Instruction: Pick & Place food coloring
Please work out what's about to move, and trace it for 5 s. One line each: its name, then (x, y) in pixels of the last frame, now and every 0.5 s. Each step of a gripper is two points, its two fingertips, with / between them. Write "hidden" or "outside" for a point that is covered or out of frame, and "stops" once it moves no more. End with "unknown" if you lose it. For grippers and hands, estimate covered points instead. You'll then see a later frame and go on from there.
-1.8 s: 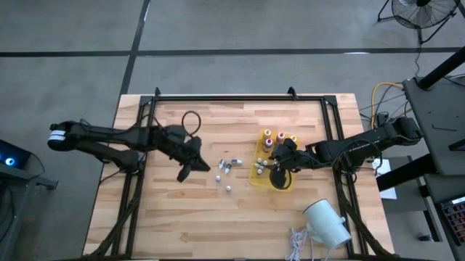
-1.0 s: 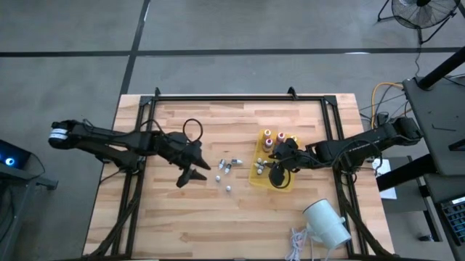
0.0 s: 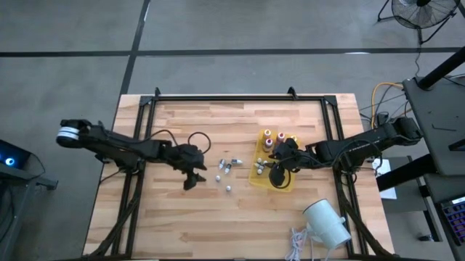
small white-capped food coloring bottle: (218, 178) (218, 178) (218, 178) (218, 178) (218, 178) (218, 178) (218, 178) (222, 178) (227, 173) (231, 149) (232, 137)
robot's left gripper: (206, 171)/(207, 180) (206, 167)/(206, 176) (208, 167)/(207, 177) (211, 169)/(211, 179) (217, 176)/(216, 186) (219, 177)/(218, 185) (220, 180)/(220, 183) (223, 180)/(223, 182) (227, 174)/(227, 177) (232, 149)/(232, 152) (235, 135)/(235, 139)
robot's right gripper: (265, 164)/(268, 158) (265, 164)/(268, 158) (265, 164)/(268, 158) (265, 164)/(269, 158) (265, 164)/(269, 158) (265, 164)/(269, 158) (265, 164)/(269, 158) (265, 164)/(269, 158) (259, 159)/(262, 152) (258, 143)/(263, 132) (257, 135)/(260, 122)

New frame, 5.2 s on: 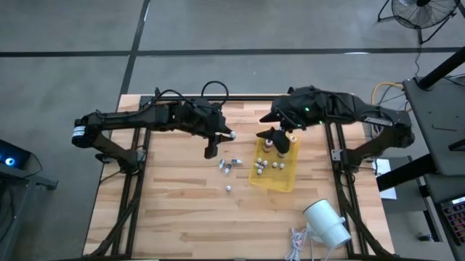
robot's right gripper: (257, 135)/(260, 122) (248, 132)/(250, 118) (237, 135)/(238, 121) (236, 135)/(237, 121) (233, 137)/(234, 124) (232, 140)/(233, 128) (232, 139)/(232, 128) (232, 138)/(232, 127) (232, 136)/(232, 130) stops

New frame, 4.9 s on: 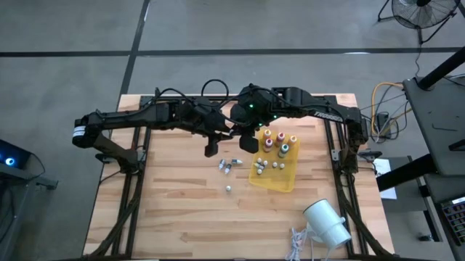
robot's left gripper: (233, 132)/(233, 136) (229, 131)/(229, 140) (225, 127)/(226, 137) (221, 120)/(222, 129) (221, 118)/(222, 127) (220, 121)/(221, 125) (220, 123)/(220, 123) stops
robot's right gripper: (232, 134)/(232, 133) (235, 136)/(235, 135) (242, 136)/(242, 135) (254, 140)/(254, 139) (265, 150)/(266, 149) (268, 165)/(269, 164) (271, 170)/(272, 168) (269, 171)/(270, 170) (266, 174)/(266, 173) (263, 175)/(264, 174) (263, 178)/(265, 172)

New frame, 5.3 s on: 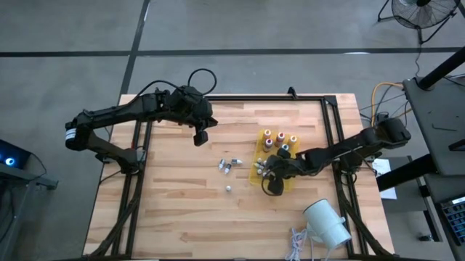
robot's left gripper: (217, 124)/(217, 124) (216, 125)/(216, 125) (217, 137)/(217, 137) (217, 131)/(217, 131) (214, 136)/(214, 136) stops
robot's right gripper: (263, 177)/(266, 170) (262, 174)/(264, 166) (255, 168)/(256, 159) (254, 167)/(256, 159) (249, 157)/(252, 149) (244, 152)/(246, 144) (240, 164)/(240, 156) stops

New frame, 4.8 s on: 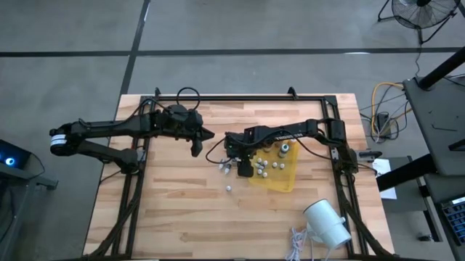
small blue-labelled food coloring bottle: (237, 162) (237, 162) (237, 162) (237, 161) (237, 160) (237, 157) (240, 146) (242, 138) (243, 136) (243, 134) (241, 133)
robot's left gripper: (215, 136)/(215, 136) (215, 135)/(215, 135) (215, 135)/(215, 135) (215, 134)/(215, 134) (215, 134)/(215, 134) (215, 134)/(215, 134) (216, 133)/(216, 133) (222, 128)/(222, 128) (229, 133)/(229, 137) (232, 129)/(232, 136) (238, 128)/(238, 135)
robot's right gripper: (239, 166)/(239, 158) (239, 165)/(239, 158) (239, 166)/(239, 159) (239, 163)/(239, 162) (239, 163)/(239, 162) (243, 159)/(243, 158) (245, 146)/(245, 145) (249, 139)/(249, 139) (250, 138)/(250, 137) (251, 137)/(251, 136) (249, 135)/(249, 134)

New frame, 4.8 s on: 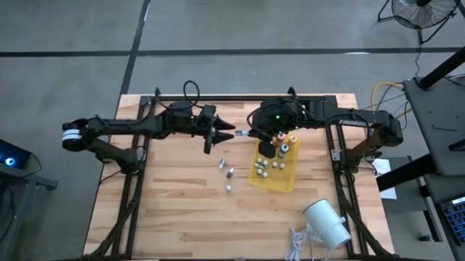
small blue-labelled food coloring bottle: (241, 133) (240, 131) (240, 131) (249, 137) (268, 154) hidden hidden hidden hidden hidden hidden
robot's left gripper: (235, 129)/(235, 136) (239, 129)/(239, 136) (240, 128)/(240, 135) (239, 130)/(239, 137) (239, 130)/(238, 137) (238, 128)/(237, 136) (231, 123)/(231, 131) stops
robot's right gripper: (249, 135)/(249, 134) (248, 133)/(248, 132) (248, 133)/(248, 133) (256, 138)/(256, 137) (274, 155)/(274, 154) (282, 166)/(282, 165) (281, 172)/(281, 172) stops

